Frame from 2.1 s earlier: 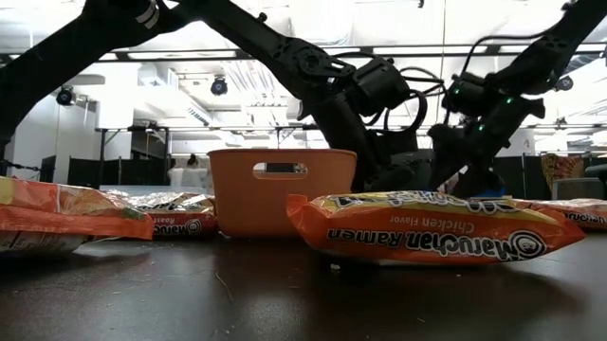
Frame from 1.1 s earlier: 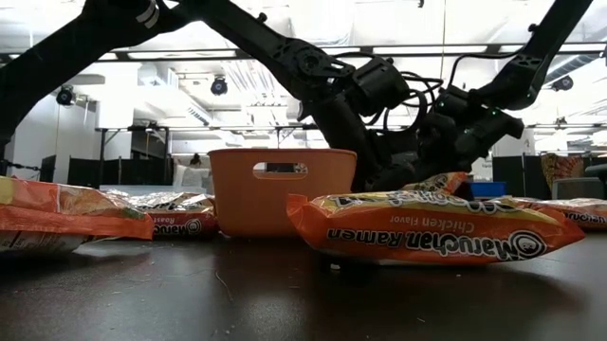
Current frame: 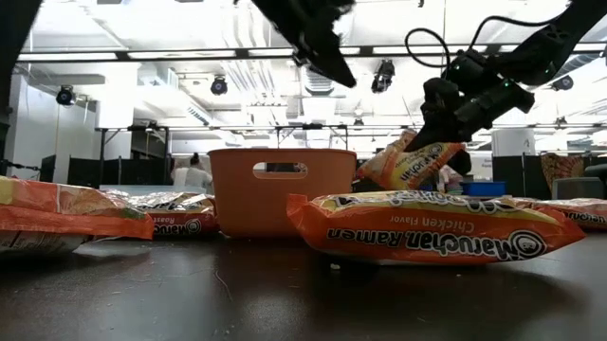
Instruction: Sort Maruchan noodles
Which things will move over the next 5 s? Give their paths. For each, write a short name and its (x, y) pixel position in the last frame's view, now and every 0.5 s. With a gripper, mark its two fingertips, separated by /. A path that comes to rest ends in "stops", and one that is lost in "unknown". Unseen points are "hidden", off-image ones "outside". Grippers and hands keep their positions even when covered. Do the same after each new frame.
orange ramen packet: (410, 163) (405, 147) (366, 102) (334, 107) (323, 142) (327, 161) (328, 164) (328, 167) hidden hidden (327, 173)
left gripper: (351, 87)/(356, 83) (284, 82)/(288, 79) (251, 84)/(255, 80) (236, 82)/(240, 78) (230, 86)/(234, 82) stops
right gripper: (401, 150)/(406, 152) (396, 132)/(401, 134) (364, 89)/(370, 93) (336, 93)/(343, 96) (326, 126)/(335, 130) (327, 147)/(337, 150) (325, 152)/(339, 154) (323, 154)/(338, 157) (319, 154)/(334, 157) (320, 153)/(331, 156) (324, 152)/(330, 153)

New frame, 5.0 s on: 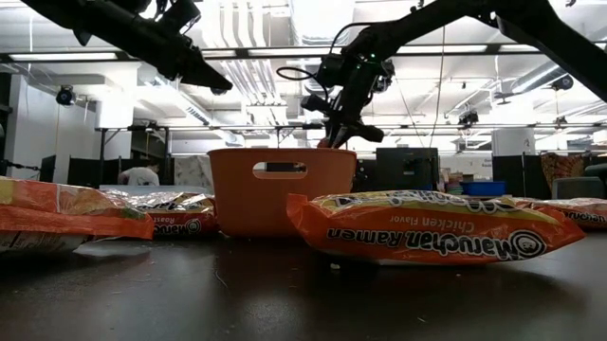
left gripper: (229, 89)/(232, 85) (229, 89)/(232, 85) (229, 89)/(232, 85) (229, 89)/(232, 85) (229, 89)/(232, 85) (222, 100)/(227, 97) (202, 125)/(208, 122) (181, 135)/(187, 132) (147, 137)/(158, 132) (124, 153)/(143, 152) (103, 171)/(130, 173)
right gripper: (324, 152)/(330, 153) (319, 141)/(324, 143) (326, 148)/(332, 149) (330, 149)/(339, 150) (334, 150)/(346, 152) (332, 137)/(342, 140) (341, 109)/(347, 114) (364, 76)/(367, 80) (397, 51)/(399, 54) (406, 45)/(408, 48) (414, 40)/(415, 44)

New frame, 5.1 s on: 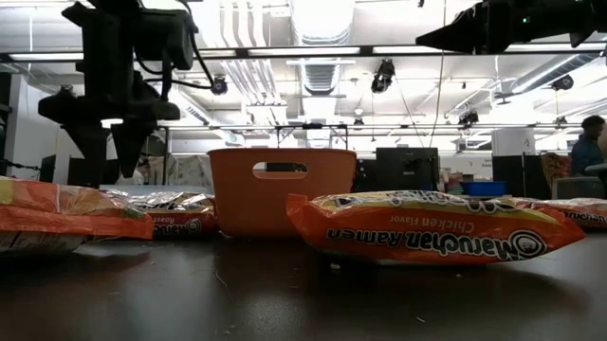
red and yellow ramen packet: (102, 208) (102, 208) (103, 206) (107, 198) (110, 203) (110, 203) (106, 201) (101, 197) (135, 174) (174, 137) (176, 127)
left gripper: (99, 174)/(127, 177) (95, 198)/(125, 199) (104, 204)/(121, 204) (142, 170)/(147, 169) (166, 135)/(172, 133) (124, 167)/(149, 168) (112, 193)/(140, 195) (123, 210)/(137, 210) (152, 171)/(160, 171) (185, 129)/(190, 128) (186, 121)/(192, 120)

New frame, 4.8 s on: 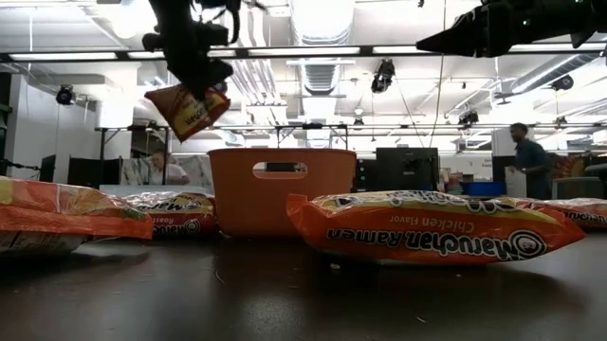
red and yellow ramen packet: (188, 109) (158, 154) (151, 158) (145, 158) (139, 172) hidden hidden hidden hidden hidden hidden
left gripper: (198, 101)/(204, 100) (168, 152)/(174, 151) (161, 156)/(167, 155) (156, 155)/(161, 154) (137, 160)/(149, 165) (143, 156)/(156, 161) (179, 157)/(186, 160) (176, 169)/(184, 171) (217, 134)/(223, 133) (253, 99)/(258, 95) (254, 97)/(259, 93)
right gripper: (415, 43)/(416, 46) (416, 52)/(417, 56) (416, 54)/(417, 58) (416, 54)/(417, 58) (416, 55)/(417, 59) (416, 56)/(417, 60) (416, 57)/(417, 61) (416, 57)/(417, 61) (412, 55)/(413, 63) (405, 80)/(408, 90) (451, 147)/(461, 149)

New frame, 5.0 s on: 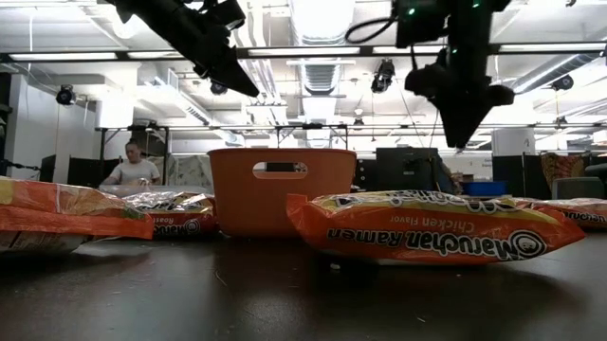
left gripper: (254, 97)/(259, 93) (254, 90)/(259, 86) (257, 85)/(262, 81) (258, 87)/(263, 83) (265, 76)/(270, 69) (272, 63)/(277, 53) (313, 78)/(319, 67) (354, 118)/(360, 110) (374, 141)/(381, 134) (390, 158)/(396, 152) (403, 172)/(409, 167)
right gripper: (451, 147)/(461, 149) (456, 193)/(474, 181) (453, 216)/(475, 203) (450, 219)/(471, 209) (412, 204)/(428, 197) (392, 178)/(408, 177) (408, 150)/(425, 159) (425, 158)/(446, 170) (429, 168)/(451, 180) (430, 176)/(453, 187) (429, 188)/(450, 200)

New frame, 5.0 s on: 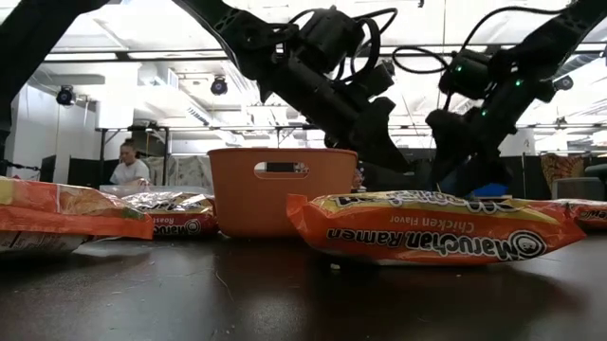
blue and yellow ramen packet: hidden hidden hidden (398, 163) (360, 110) (308, 110) (289, 155) (287, 175) (288, 181) stops
left gripper: (403, 172)/(409, 167) (401, 173)/(407, 168) (391, 126)/(398, 119) (332, 52)/(337, 41) (278, 25)/(281, 11) (263, 10)/(265, 0) (263, 14)/(265, 1) (266, 31)/(267, 17) (258, 84)/(262, 74) (253, 121)/(258, 115) (250, 142)/(255, 137)
right gripper: (428, 190)/(448, 202) (420, 209)/(431, 215) (416, 197)/(423, 200) (400, 143)/(405, 148) (364, 82)/(368, 87) (311, 80)/(316, 85) (280, 132)/(286, 137) (272, 156)/(280, 161) (277, 147)/(282, 155) (282, 153)/(287, 162) (288, 174)/(297, 181)

